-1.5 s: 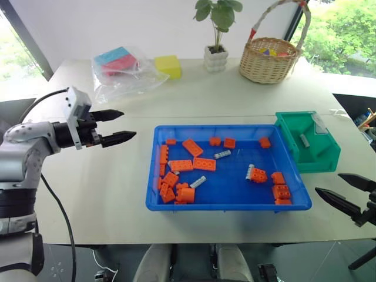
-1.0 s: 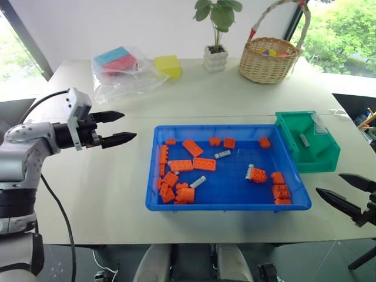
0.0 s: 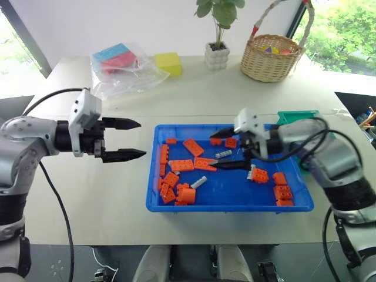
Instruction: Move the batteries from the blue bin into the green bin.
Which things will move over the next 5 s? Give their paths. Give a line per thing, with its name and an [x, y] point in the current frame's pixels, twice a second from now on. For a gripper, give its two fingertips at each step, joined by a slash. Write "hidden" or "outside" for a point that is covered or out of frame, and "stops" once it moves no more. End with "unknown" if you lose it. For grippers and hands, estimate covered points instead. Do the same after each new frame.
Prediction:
grey battery: [174, 168] [171, 168] [169, 169] [169, 169] [167, 168] [167, 166] [167, 166] [164, 167] stops
grey battery: [199, 182] [196, 182] [193, 182] [193, 181] [192, 181] [192, 181] [193, 181] [189, 181] stops
grey battery: [223, 155] hidden hidden hidden hidden hidden hidden [212, 152] stops
grey battery: [251, 172] [248, 171] [245, 170] [244, 169] [244, 169] hidden [244, 169] [240, 168] stops
long orange brick: [182, 165] [179, 165] [176, 165] [173, 160] [172, 160] [172, 153] [173, 150] [170, 150] stops
square orange brick: [259, 175] [256, 174] [253, 173] [252, 173] [251, 173] hidden hidden [247, 171] hidden hidden [247, 170]
small orange brick: [261, 177] [258, 177] [254, 176] [254, 176] [253, 176] hidden hidden [249, 175] hidden hidden hidden
left gripper: [142, 125]/[147, 153] [141, 133]/[145, 162] [140, 141]/[142, 171] [137, 136]/[142, 164] [138, 136]/[143, 163] [140, 133]/[145, 161] [141, 131]/[146, 159] [138, 132]/[143, 159] [131, 147]/[138, 176] [133, 141]/[140, 169] [135, 133]/[142, 161]
right gripper: [209, 137]/[209, 164] [192, 145]/[193, 170] [175, 153]/[178, 177] [175, 153]/[178, 164] [177, 150]/[177, 161] [173, 151]/[172, 172] [175, 148]/[174, 172] [159, 154]/[170, 177] [149, 157]/[169, 177] [147, 159]/[171, 177] [147, 157]/[174, 176]

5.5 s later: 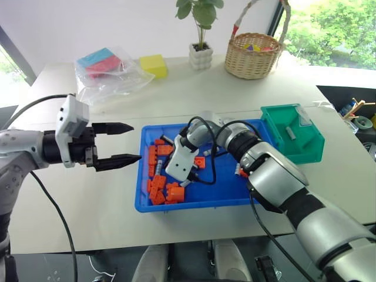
grey battery: [159, 167] [160, 167] [160, 167] [159, 167] [175, 146] [281, 106] [292, 140] hidden [288, 136] stops
grey battery: [188, 181] [188, 181] [188, 181] [188, 181] [190, 180] [193, 180] [193, 180] [194, 180] [193, 181] [193, 181] [231, 145]
grey battery: [238, 167] [239, 167] [239, 167] [239, 167] [241, 167] [244, 169] stops
square orange brick: [246, 170] [246, 170] hidden hidden [249, 171] [253, 172] stops
small orange brick: [248, 174] [248, 174] hidden hidden [251, 174] [254, 175] stops
left gripper: [135, 129]/[142, 157] [135, 126]/[142, 154] [135, 126]/[142, 155] [135, 125]/[143, 153] [145, 126]/[150, 155] [153, 132]/[157, 160] [152, 129]/[157, 156] [152, 127]/[157, 154] [151, 126]/[156, 154] stops
right gripper: [164, 168]/[176, 178] [156, 162]/[172, 175] [150, 164]/[166, 176] [155, 168]/[162, 172] [173, 145]/[175, 148] [285, 102]/[280, 108] [299, 122]/[285, 133] [235, 118]/[228, 145] [194, 161]/[206, 185] [191, 175]/[199, 187] [231, 143]/[232, 149]

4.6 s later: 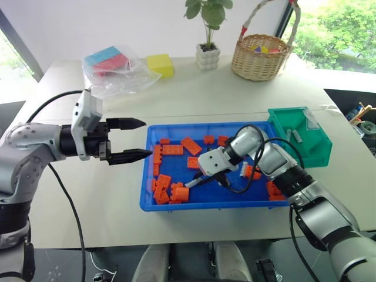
grey battery: [288, 136] [291, 137] [292, 138] [289, 136] hidden hidden hidden hidden hidden [296, 139] hidden
grey battery: [193, 182] [241, 135] [281, 103] [290, 131] hidden hidden hidden hidden hidden [298, 140] hidden
grey battery: hidden hidden [219, 153] [216, 152] [217, 153] [217, 153] [224, 141] [233, 125] hidden hidden hidden
left gripper: [147, 124]/[153, 152] [149, 124]/[155, 152] [151, 124]/[157, 152] [154, 123]/[158, 151] [153, 119]/[159, 147] [151, 120]/[157, 149] [151, 121]/[158, 150] [154, 122]/[160, 151] [157, 122]/[163, 150] [160, 121]/[166, 149] [161, 122]/[166, 150]
right gripper: [193, 178]/[196, 185] [241, 135]/[241, 140] [281, 99]/[276, 104] [290, 92]/[271, 103] [216, 124]/[213, 147] [211, 142]/[215, 164] [221, 135]/[223, 148] [237, 123]/[235, 128] [255, 124]/[246, 136] [273, 124]/[256, 143] [262, 150]/[255, 175]

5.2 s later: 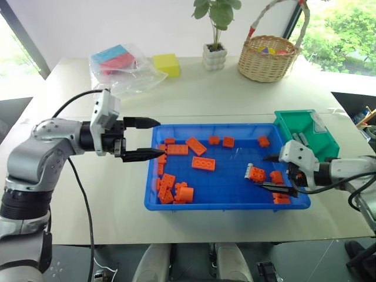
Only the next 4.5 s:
grey battery: [249, 171] [248, 171] [243, 169] [240, 168] [241, 167] [239, 167] [238, 150] [263, 112] [288, 138] [303, 153]
square orange brick: [257, 174] [258, 172] [250, 145] [246, 147] [244, 149] [244, 149] [244, 148] [248, 150] stops
small orange brick: [259, 177] [260, 177] [260, 177] [256, 175] [255, 175] [258, 172] [261, 170] [266, 172] stops
left gripper: [161, 124]/[166, 152] [160, 123]/[164, 152] [159, 119]/[164, 147] [159, 118]/[164, 146] [158, 116]/[164, 144] [157, 113]/[163, 141] [157, 111]/[164, 140] [159, 114]/[166, 142] [158, 115]/[165, 142] [154, 118]/[161, 145]
right gripper: [262, 159]/[255, 184] [253, 166]/[250, 178] [247, 139]/[241, 149] [240, 141]/[245, 163] [233, 149]/[248, 175] [229, 156]/[241, 175] [231, 144]/[236, 155] [263, 110]/[260, 115] [301, 120]/[288, 130] [328, 135]/[310, 150]

